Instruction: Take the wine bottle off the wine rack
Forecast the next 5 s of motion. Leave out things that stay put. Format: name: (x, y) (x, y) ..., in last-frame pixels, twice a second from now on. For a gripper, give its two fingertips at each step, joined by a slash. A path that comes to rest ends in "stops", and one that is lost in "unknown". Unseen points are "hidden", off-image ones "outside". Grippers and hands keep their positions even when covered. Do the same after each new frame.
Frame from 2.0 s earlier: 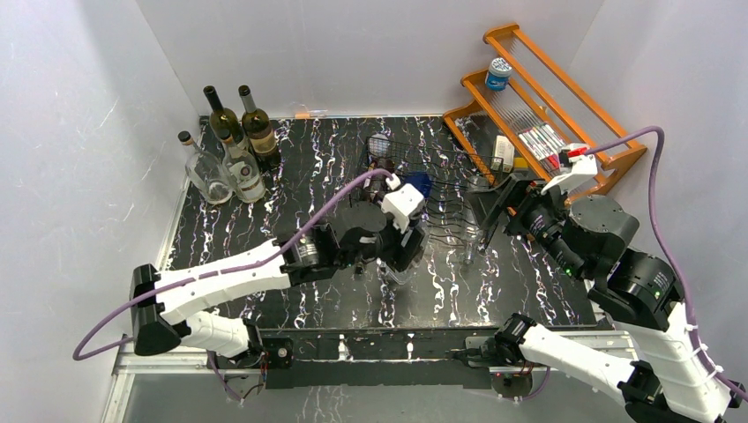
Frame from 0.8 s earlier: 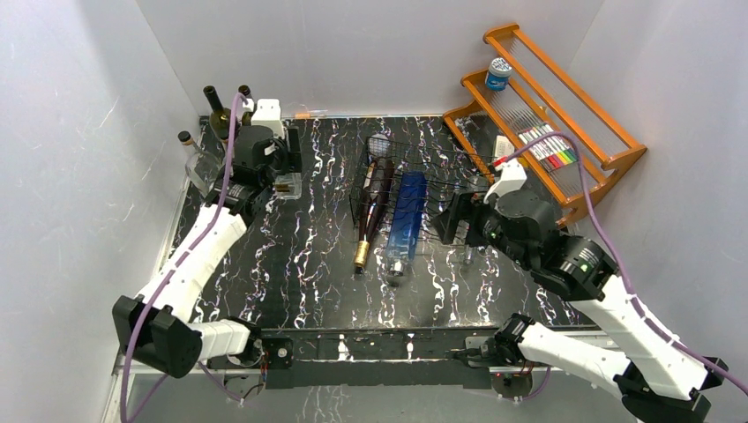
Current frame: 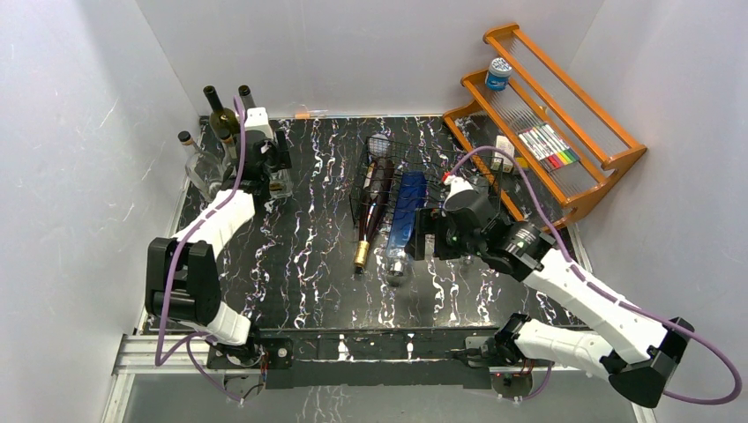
blue glass bottle: (404, 224) (404, 224) (404, 224) (404, 224) (404, 224) (403, 224) (400, 221) (400, 220) (404, 228) (409, 245) (414, 257)
robot's left gripper: (257, 152)/(280, 149) (255, 151)/(284, 147) (244, 128)/(281, 124) (286, 129)/(326, 137) (292, 130)/(331, 139) (293, 131)/(332, 140) (296, 131)/(335, 142) (296, 131)/(335, 142) (300, 133)/(337, 144) (316, 137)/(352, 152) (374, 171)/(391, 208)
robot's right gripper: (407, 248)/(439, 245) (399, 259)/(430, 260) (397, 251)/(427, 257) (400, 242)/(426, 252) (389, 238)/(412, 248) (387, 232)/(407, 244) (385, 228)/(401, 239) (388, 232)/(403, 243) (400, 244)/(416, 255) (407, 263)/(424, 272) (415, 278)/(434, 285)

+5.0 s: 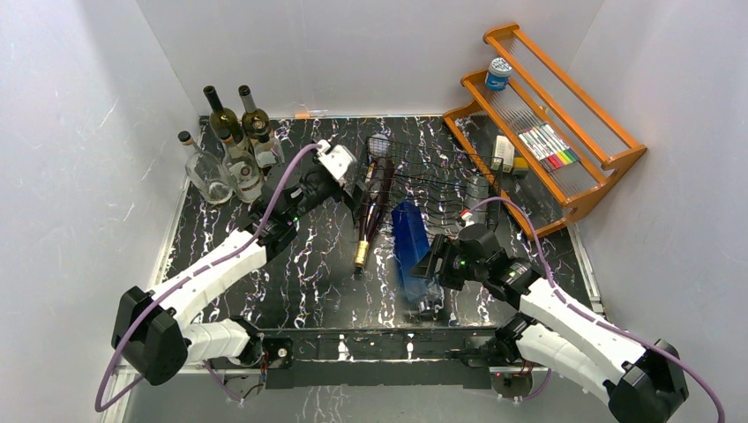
blue glass bottle: (414, 257) (420, 267) (429, 277) (431, 278) (430, 279) (429, 279) (424, 282) (411, 280) (389, 270) (339, 235) (282, 188)
robot's left gripper: (349, 149)/(376, 179) (405, 226)/(409, 268) (421, 270)/(413, 311) (432, 269)/(422, 306) (443, 272)/(432, 306) (444, 274)/(437, 300) (431, 271)/(431, 299) (416, 255)/(426, 280) (377, 244)/(396, 263) (328, 220)/(351, 234) (284, 177)/(308, 180)
robot's right gripper: (412, 271)/(430, 279) (420, 283)/(440, 288) (428, 295)/(449, 300) (430, 296)/(452, 301) (429, 296)/(451, 300) (431, 291)/(453, 295) (431, 245)/(463, 247) (450, 221)/(485, 225) stops

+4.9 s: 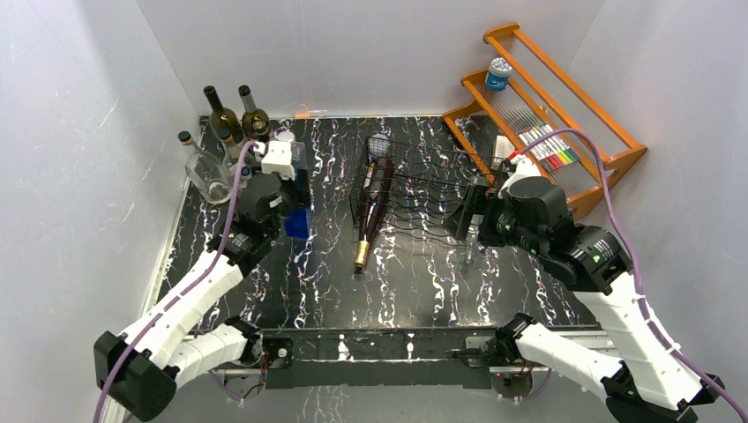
blue glass bottle: (293, 190) (252, 182) (243, 184) stops
plain clear glass bottle: (473, 219) (473, 219) (473, 219) (473, 219) (473, 219) (473, 219) (473, 219) (473, 219) (474, 217) (475, 224) (471, 239)
robot's left gripper: (280, 176)/(304, 178) (235, 173)/(258, 168) (224, 177)/(246, 171) (223, 174)/(254, 168) (218, 169)/(254, 159) (229, 162)/(269, 157) (252, 162)/(291, 164) (256, 162)/(295, 165) (257, 163)/(296, 166) (262, 164)/(300, 168) (268, 166)/(306, 171)
robot's right gripper: (446, 221)/(480, 225) (444, 222)/(478, 225) (438, 224)/(472, 227) (433, 233)/(467, 235) (443, 253)/(477, 260) (453, 250)/(483, 262) (456, 249)/(482, 262) (462, 245)/(480, 256) (462, 247)/(472, 253) (459, 257)/(468, 263) (458, 272)/(466, 278)

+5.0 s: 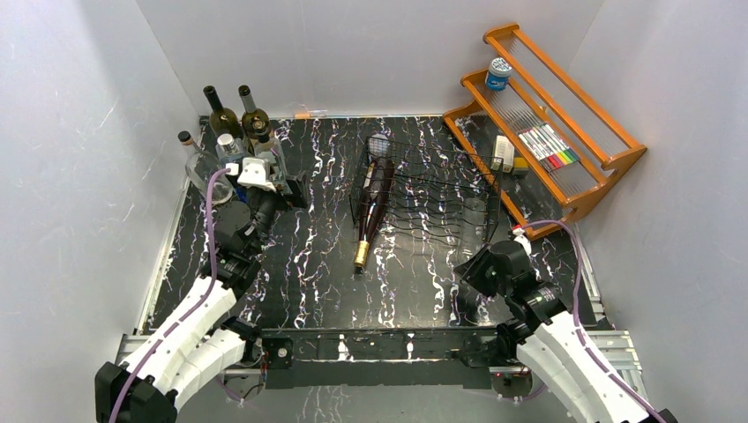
plain clear glass bottle: (471, 241) (468, 250) (464, 260) (443, 271) (431, 277) (425, 279) (423, 279) (418, 284) (400, 289) (369, 277) (330, 217)
robot's left gripper: (267, 166)/(305, 170) (276, 168)/(313, 174) (321, 177)/(351, 197) (386, 218)/(398, 256) (426, 259)/(432, 300) (440, 264)/(443, 300) (442, 266)/(444, 287) (429, 269)/(433, 291) (409, 260)/(418, 283) (360, 231)/(376, 250) (305, 178)/(326, 187)
robot's right gripper: (458, 270)/(467, 277) (457, 286)/(466, 292) (458, 294)/(468, 300) (453, 302)/(464, 305) (448, 298)/(458, 301) (448, 298)/(458, 300) (449, 295)/(459, 297) (440, 259)/(467, 262) (451, 232)/(481, 236) stops

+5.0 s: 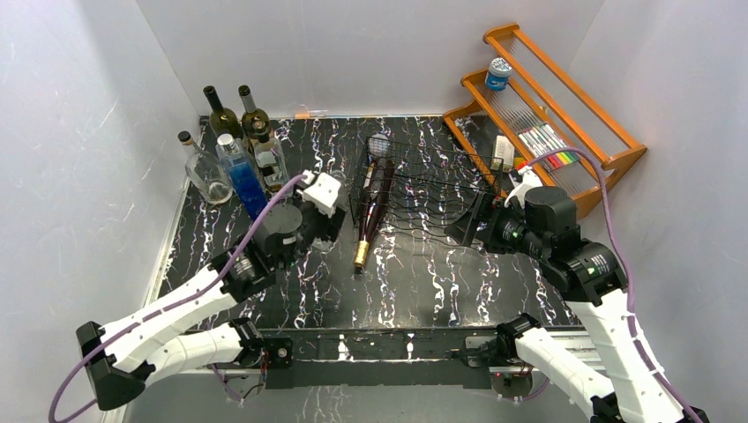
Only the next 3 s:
plain clear glass bottle: (328, 215) (289, 180) (281, 186) (277, 190) stops
robot's left gripper: (324, 192)/(344, 204) (276, 160)/(297, 161) (269, 168)/(289, 168) (270, 176)/(290, 177) (262, 179)/(287, 179) (252, 158)/(289, 158) (206, 92)/(253, 91)
robot's right gripper: (446, 228)/(476, 233) (447, 230)/(477, 236) (445, 228)/(476, 233) (446, 228)/(476, 232) (450, 230)/(481, 234) (450, 201)/(485, 202) (497, 125)/(543, 129)

